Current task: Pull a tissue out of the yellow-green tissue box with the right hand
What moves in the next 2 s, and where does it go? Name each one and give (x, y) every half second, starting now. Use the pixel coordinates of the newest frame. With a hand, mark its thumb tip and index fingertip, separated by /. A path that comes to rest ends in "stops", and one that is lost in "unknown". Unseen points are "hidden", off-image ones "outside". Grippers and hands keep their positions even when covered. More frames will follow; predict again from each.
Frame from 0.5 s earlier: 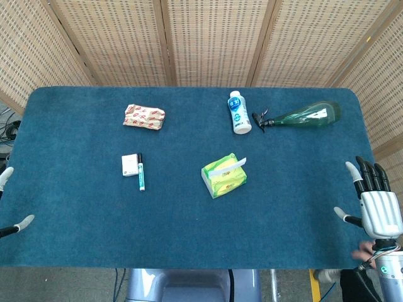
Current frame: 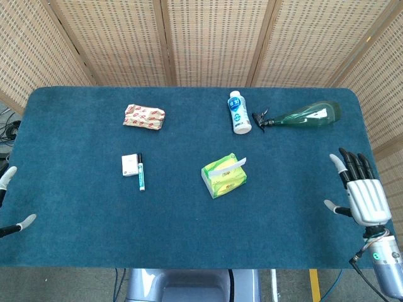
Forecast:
white tissue: (227, 169) (227, 169) (227, 169) (225, 164) (233, 136)
left robot hand: (35, 215)/(16, 167) (34, 208)/(14, 161) (31, 203)/(10, 157) stops
right robot hand: (325, 201)/(331, 155) (271, 183)/(254, 141) (245, 174)/(237, 157) (236, 161)/(231, 153) (252, 130)/(249, 126)

